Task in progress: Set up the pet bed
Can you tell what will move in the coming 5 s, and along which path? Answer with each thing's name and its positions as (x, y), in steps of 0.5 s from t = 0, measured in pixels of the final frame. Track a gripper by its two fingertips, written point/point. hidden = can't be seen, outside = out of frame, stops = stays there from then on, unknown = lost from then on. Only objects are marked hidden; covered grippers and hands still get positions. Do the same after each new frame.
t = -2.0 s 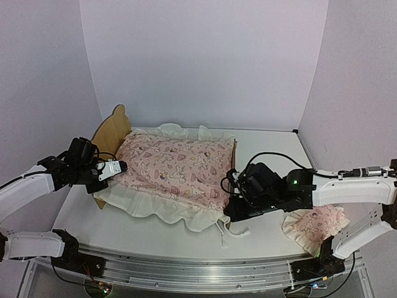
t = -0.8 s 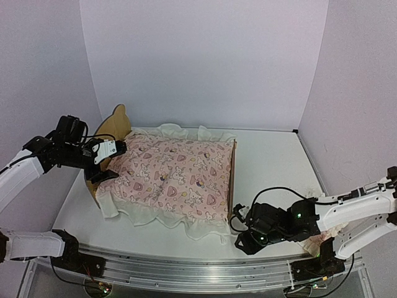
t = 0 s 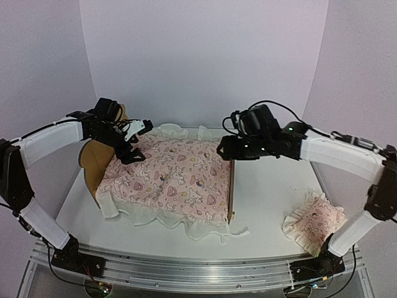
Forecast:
robot's left gripper: (137, 142)/(144, 159) (144, 147)/(148, 158) (148, 149)/(148, 149) (148, 146)/(148, 146) (148, 135)/(148, 135) (146, 133)/(149, 143) (148, 121)/(152, 139) (171, 158)/(171, 178) (172, 174)/(175, 192) (183, 207)/(183, 224) (202, 230)/(199, 250)
robot's right gripper: (217, 152)/(233, 152) (205, 158)/(207, 158) (204, 146)/(209, 146) (209, 151)/(218, 150) (214, 135)/(214, 135) (213, 148)/(224, 146) (251, 168)/(264, 169) (231, 241)/(240, 236) (217, 241)/(221, 239) (225, 244)/(225, 244) (234, 248)/(239, 246)

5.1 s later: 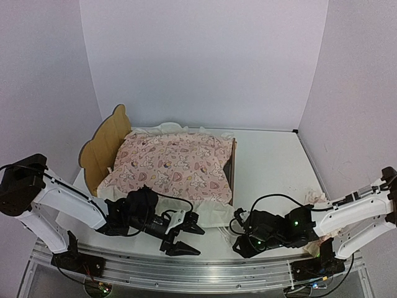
robot's left gripper: (203, 232)/(200, 252) (204, 229)/(203, 248) (217, 234)/(210, 254) (230, 242)/(219, 258) (232, 237)/(224, 249) (228, 241)/(228, 241) (231, 207)/(231, 207) (232, 204)/(232, 204) (230, 210)/(229, 221) (221, 206)/(216, 221) (211, 221)/(207, 240)
robot's right gripper: (234, 248)/(240, 246) (246, 232)/(255, 229) (240, 235)/(249, 231) (247, 234)/(247, 234) (249, 232)/(249, 232) (250, 231)/(250, 231) (244, 240)/(244, 239) (215, 239)/(215, 239) (219, 240)/(219, 240) (223, 233)/(223, 233) (224, 233)/(224, 233)

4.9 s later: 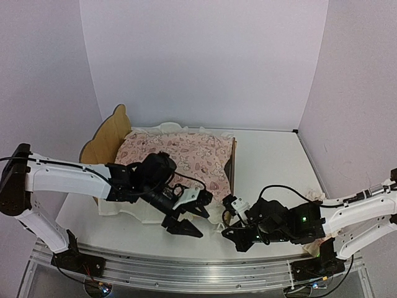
robot's left gripper: (208, 216)/(202, 235) (215, 221)/(213, 236) (217, 223)/(216, 232) (217, 221)/(216, 229) (217, 224)/(217, 224) (205, 230)/(205, 230) (205, 226)/(205, 226) (206, 224)/(206, 224) (204, 218)/(204, 218) (200, 215)/(200, 215) (200, 214)/(200, 214)
robot's right gripper: (224, 233)/(224, 233) (222, 231)/(222, 231) (220, 228)/(220, 228) (220, 227)/(220, 227) (220, 226)/(220, 226) (223, 217)/(227, 216) (213, 210)/(224, 210) (217, 202)/(218, 202) (210, 190)/(210, 190) (203, 193)/(214, 193) (215, 204)/(221, 204)

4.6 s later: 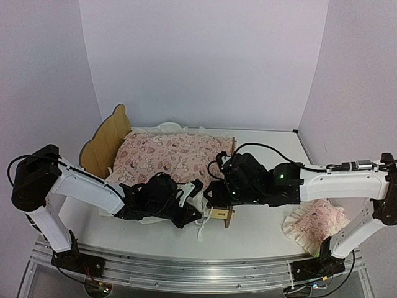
robot's left gripper: (200, 215)/(200, 215) (200, 214)/(200, 214) (202, 213)/(202, 213) (203, 212)/(203, 212) (203, 211)/(203, 211) (212, 218)/(212, 218) (216, 218)/(216, 218) (218, 216)/(218, 216) (218, 216)/(218, 216) (218, 215)/(218, 215) (214, 213)/(218, 221)
robot's right gripper: (205, 194)/(215, 194) (213, 207)/(220, 206) (213, 206)/(217, 206) (214, 205)/(214, 205) (213, 213)/(213, 213) (209, 213)/(209, 213) (212, 216)/(220, 215) (225, 214)/(236, 215) (224, 214)/(231, 216) (222, 212)/(226, 214) (225, 214)/(225, 214)

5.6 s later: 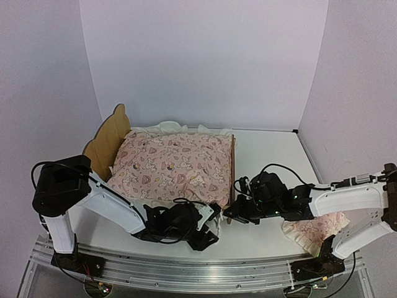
robot's left gripper: (207, 229)/(217, 239) (212, 227)/(222, 236) (211, 231)/(221, 239) (215, 235)/(215, 235) (206, 236)/(206, 236) (200, 237)/(200, 237) (201, 237)/(201, 237) (203, 239)/(203, 239) (212, 245)/(212, 245) (220, 250)/(220, 250) (221, 255)/(220, 266)
robot's right gripper: (225, 213)/(225, 213) (224, 211)/(224, 211) (223, 212)/(223, 212) (224, 210)/(224, 210) (229, 203)/(229, 203) (252, 184)/(252, 184) (261, 176)/(261, 176) (265, 209)/(265, 209) (271, 224)/(271, 224) (277, 215)/(277, 216) (274, 218)/(284, 221)

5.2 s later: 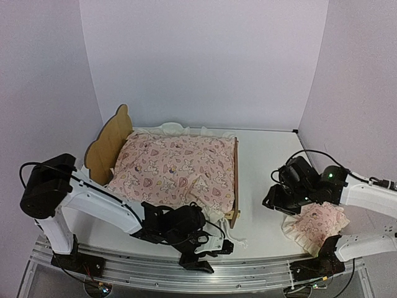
wooden pet bed frame: (164, 169) (173, 168) (181, 167) (193, 167) stops
pink mattress with white ruffles and ties: (174, 171) (182, 170) (190, 170) (202, 170) (203, 169) (203, 169) (204, 169) (206, 169) (209, 168) stops
robot's left gripper: (215, 257)/(212, 272) (187, 178)/(191, 199) (140, 136)/(151, 151) (145, 142)/(152, 158) (132, 135)/(141, 144) (95, 126)/(111, 127) (92, 129)/(106, 133) (115, 145)/(120, 156) (162, 185)/(164, 199) (162, 183)/(167, 193) (160, 187)/(161, 196)
robot's right gripper: (263, 203)/(275, 207) (235, 188)/(247, 189) (239, 183)/(244, 184) (264, 174)/(272, 175) (252, 140)/(264, 140) (156, 189)/(169, 178) (159, 192)/(159, 192) (175, 160)/(175, 160) (186, 163)/(186, 163) (192, 169)/(192, 169) (191, 173)/(191, 173)

